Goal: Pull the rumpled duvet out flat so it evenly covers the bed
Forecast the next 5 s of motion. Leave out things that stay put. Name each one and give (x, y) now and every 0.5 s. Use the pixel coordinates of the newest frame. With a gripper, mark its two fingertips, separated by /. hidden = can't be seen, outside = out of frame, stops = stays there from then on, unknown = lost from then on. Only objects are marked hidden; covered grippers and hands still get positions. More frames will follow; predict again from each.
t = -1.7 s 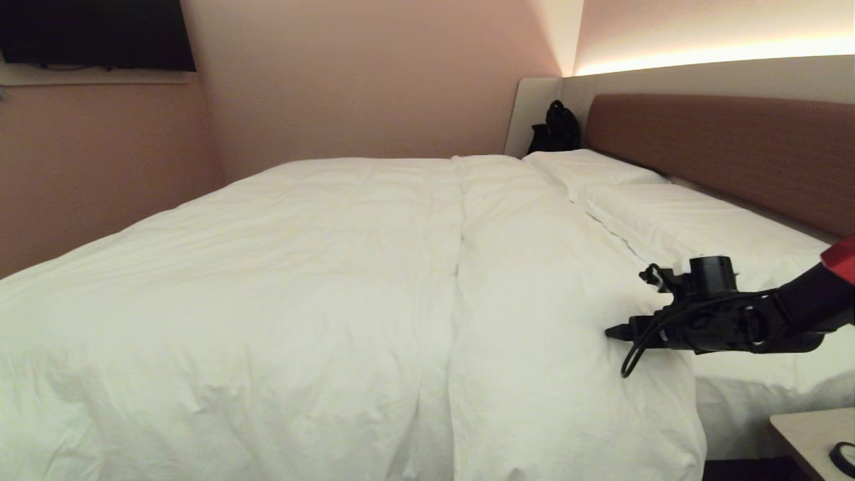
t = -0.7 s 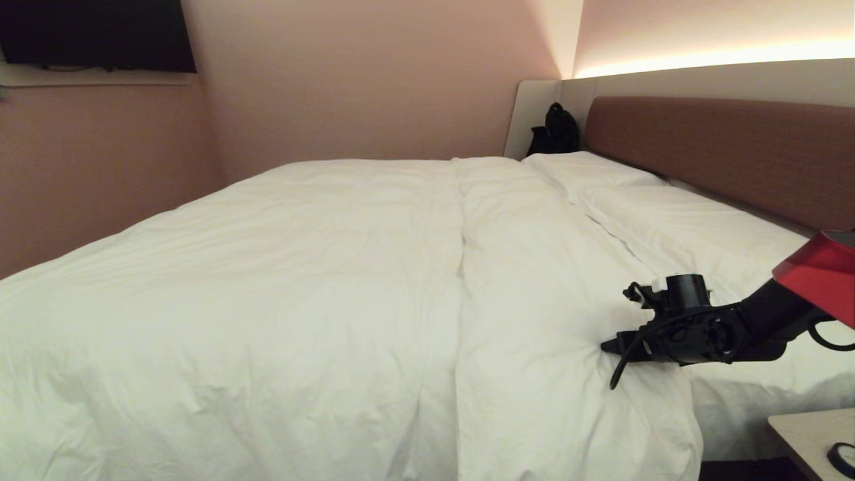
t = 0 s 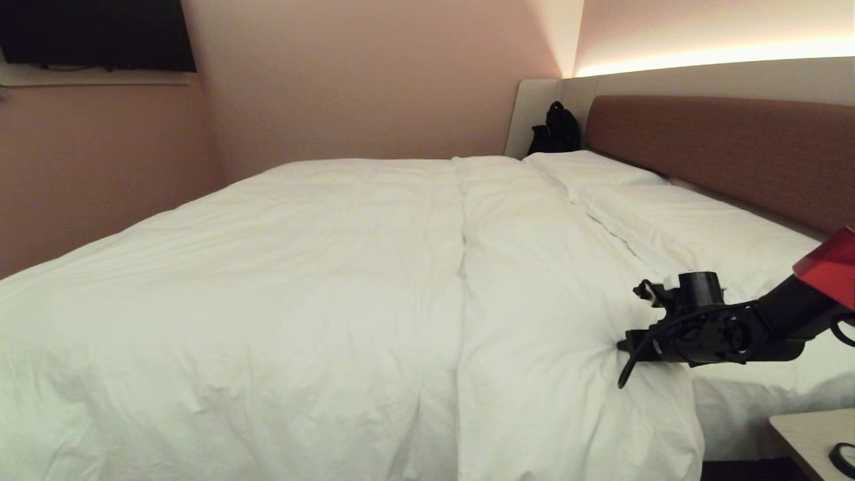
robot's right gripper: (621, 343)/(638, 342) (646, 329)/(647, 329) (664, 318)/(665, 318) (694, 322)/(694, 322) (714, 316)/(714, 316) (713, 336)/(713, 336) (710, 360)/(710, 360) (721, 419)/(722, 419) (717, 462)/(746, 439) (694, 468)/(728, 430) (687, 460)/(729, 434)

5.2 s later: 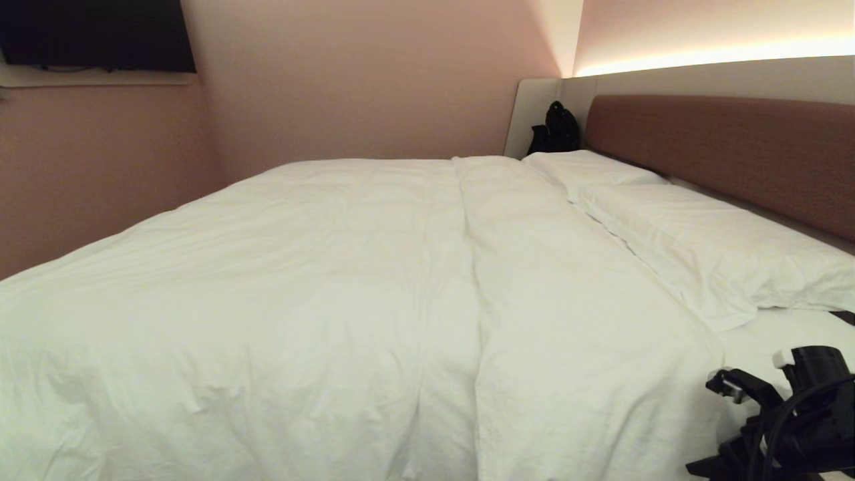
robot's right gripper: (682, 459)/(725, 434) (672, 447)/(713, 421) (659, 434)/(697, 407) (655, 429)/(683, 408) (669, 418)/(669, 417) (672, 419)/(673, 419) (700, 431)/(700, 431) (703, 434)/(704, 433) (694, 441)/(713, 426) (695, 443)/(728, 415) (714, 380)/(761, 346)

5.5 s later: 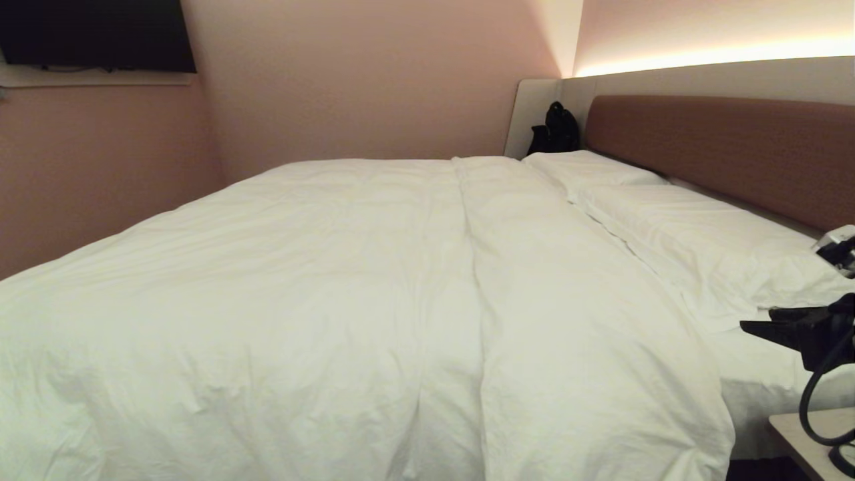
robot's right gripper: (739, 314)/(763, 303) (776, 295)/(776, 295) outside outside outside outside outside outside outside outside outside

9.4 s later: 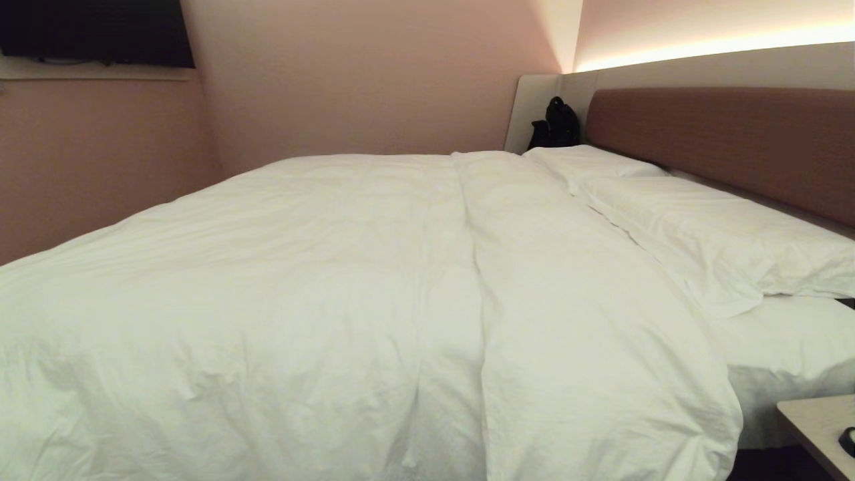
white duvet: (371, 335) (371, 335) (371, 335) (371, 335) (371, 335) (368, 333) (358, 322) (355, 305) (354, 297) stops

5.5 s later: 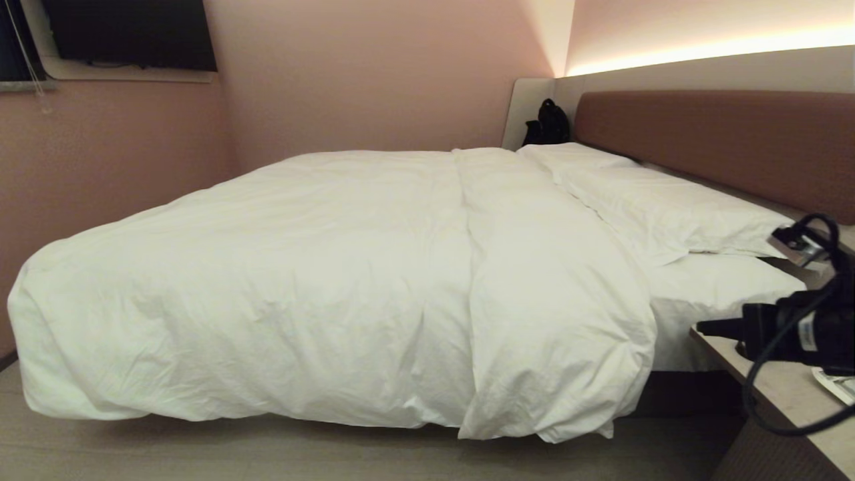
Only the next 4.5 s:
robot's right gripper: (696, 320)/(696, 320) (649, 309)/(649, 309) (638, 335)/(638, 335) (633, 360)/(633, 360) (626, 378)/(632, 376) (609, 384)/(637, 375) (594, 388)/(628, 371) (587, 376)/(623, 358) (587, 379)/(624, 359) (597, 373)/(615, 364)

